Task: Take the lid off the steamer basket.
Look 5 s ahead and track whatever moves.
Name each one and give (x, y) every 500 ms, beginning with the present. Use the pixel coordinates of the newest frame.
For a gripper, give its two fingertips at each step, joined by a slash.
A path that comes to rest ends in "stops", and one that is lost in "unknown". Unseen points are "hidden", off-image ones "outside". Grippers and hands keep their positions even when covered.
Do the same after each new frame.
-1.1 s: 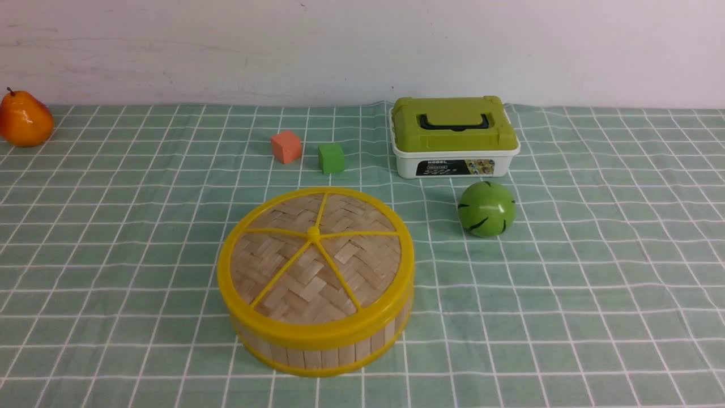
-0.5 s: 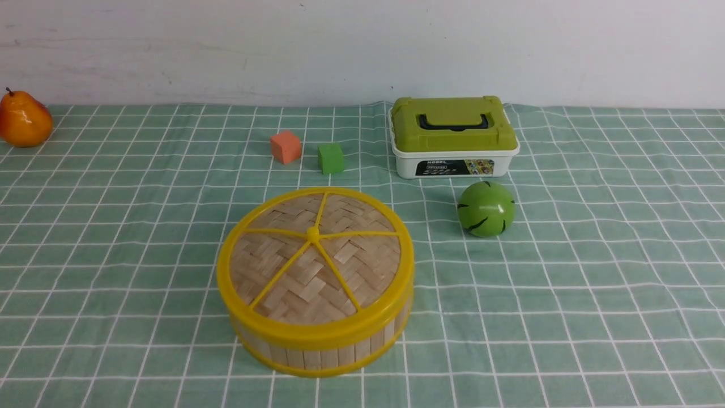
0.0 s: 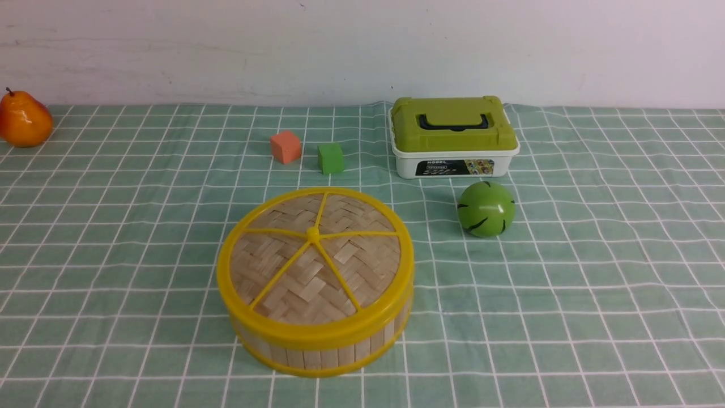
yellow-rimmed woven steamer lid: (316, 265) (316, 265) (316, 265) (316, 265) (316, 265) (316, 265) (316, 265) (316, 265) (329, 251) (447, 220) (546, 308)
robot's right gripper: outside outside outside outside outside (597, 202)/(598, 201) (351, 181)/(361, 175) (282, 241)/(314, 220) (295, 231)/(302, 227) (460, 143)/(468, 140) (532, 279)/(540, 277)

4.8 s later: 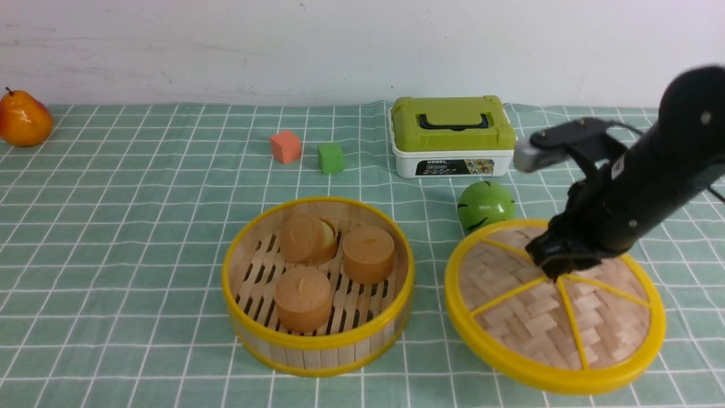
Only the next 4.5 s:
yellow-rimmed woven steamer lid: (554, 305) (530, 315) stops
robot's right gripper: (536, 260)/(544, 259) (519, 273)/(540, 270) (617, 185)/(627, 183) outside outside outside outside stops

